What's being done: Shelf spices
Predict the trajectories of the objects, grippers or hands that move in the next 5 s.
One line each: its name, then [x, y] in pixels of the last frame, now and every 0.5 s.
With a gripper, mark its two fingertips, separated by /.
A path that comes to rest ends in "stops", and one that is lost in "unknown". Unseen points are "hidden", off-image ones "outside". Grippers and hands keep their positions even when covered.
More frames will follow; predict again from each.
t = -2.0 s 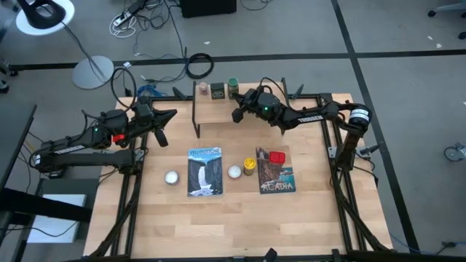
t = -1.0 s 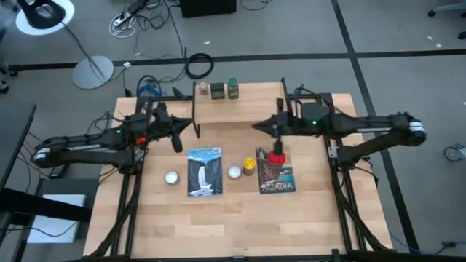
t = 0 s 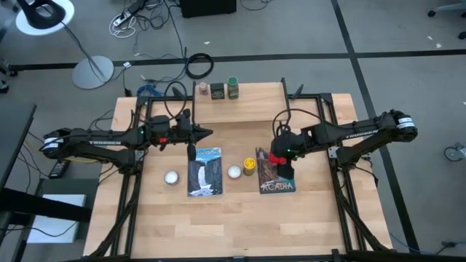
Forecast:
yellow-lidded spice jar: [249, 167] [249, 167] [249, 167] [249, 167] [249, 167] [246, 160] [247, 135] [257, 97] [266, 87] stops
robot's right gripper: [273, 169]/[275, 153] [269, 164]/[270, 148] [255, 170]/[255, 155] [248, 175]/[248, 161] [245, 174]/[245, 162] [244, 169]/[244, 159] [240, 148]/[241, 136] [250, 98]/[254, 88] [263, 85]/[269, 78] [261, 87]/[268, 80] [257, 87]/[265, 78]

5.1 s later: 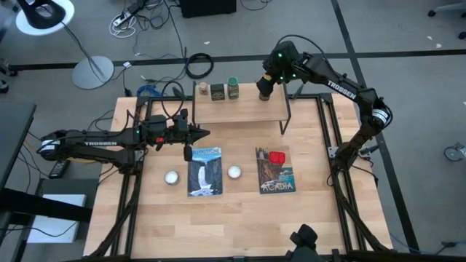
green-lidded spice jar: [233, 88] [233, 88] [233, 88] [233, 88] [233, 88] [234, 88] [242, 87] [247, 87] [248, 88] hidden hidden
robot's right gripper: [256, 85]/[265, 76] [244, 83]/[251, 71] [233, 87]/[239, 76] [228, 88]/[233, 77] [226, 86]/[229, 79] [229, 87]/[233, 80] [235, 85]/[240, 79] [241, 86]/[246, 80] [240, 86]/[246, 79] [236, 85]/[243, 76] [233, 85]/[238, 77]

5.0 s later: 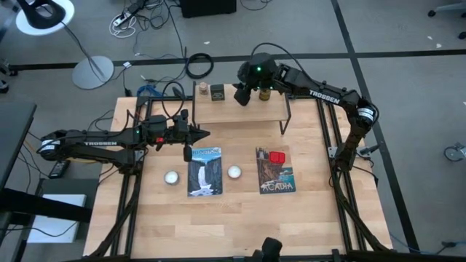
red-lidded spice container: [276, 161] [276, 161] [276, 161] [276, 161] [276, 161] [276, 161] [274, 161] [273, 161] [272, 162] [271, 163] [262, 160]
robot's right gripper: [233, 85]/[238, 77] [238, 79]/[239, 79] [243, 80]/[243, 80] [237, 97]/[237, 97] [271, 139]/[271, 136] [281, 163]/[282, 150] [276, 165]/[278, 152] [275, 164]/[276, 151] [274, 166]/[275, 153] [277, 170]/[278, 159] [271, 169]/[270, 161]

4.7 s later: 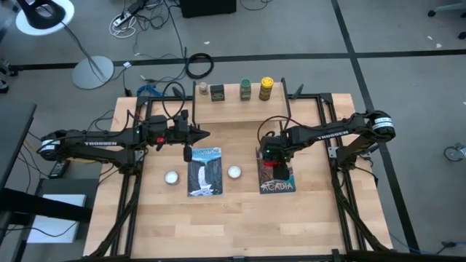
red-lidded spice container: [271, 164] [256, 158] [244, 122] [235, 109] [232, 106] [232, 107] [232, 108] hidden hidden hidden hidden
robot's right gripper: [275, 170]/[275, 161] [262, 164]/[262, 155] [249, 131]/[250, 121] [242, 116]/[243, 107] [239, 112]/[239, 103] [236, 115]/[236, 101] [232, 110]/[232, 95] [231, 122]/[230, 122] [233, 117]/[233, 117] [233, 112]/[233, 112] [230, 111]/[230, 111]

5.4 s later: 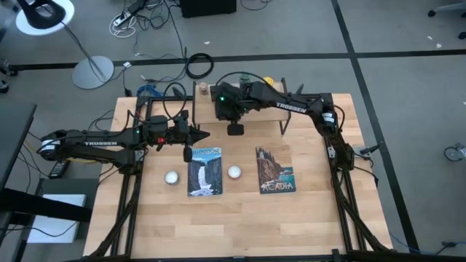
robot's left gripper: [210, 135]/[210, 135] [210, 134]/[210, 134] [209, 95]/[209, 95] [237, 70]/[237, 70] [239, 61]/[239, 61] [239, 64]/[239, 64] [241, 71]/[241, 71] [244, 74]/[244, 74] [247, 79]/[247, 79] stops
robot's right gripper: [226, 117]/[226, 117] [229, 108]/[229, 108] [257, 89]/[257, 89] [260, 96]/[260, 96] [262, 110]/[262, 110] [262, 111]/[262, 111] stops

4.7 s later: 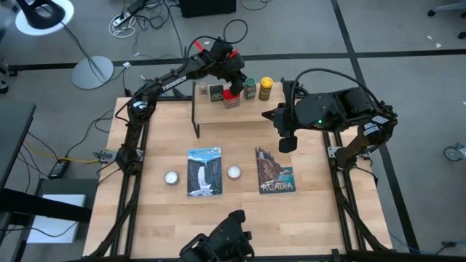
robot's left gripper: [249, 80]/[249, 80] [250, 78]/[250, 78] [250, 71]/[250, 71] [243, 68]/[243, 68] [238, 69]/[238, 69] [232, 61]/[232, 61] [221, 95]/[221, 95] [224, 102]/[224, 102] [225, 101]/[225, 101] [226, 98]/[226, 98] [226, 93]/[226, 93]

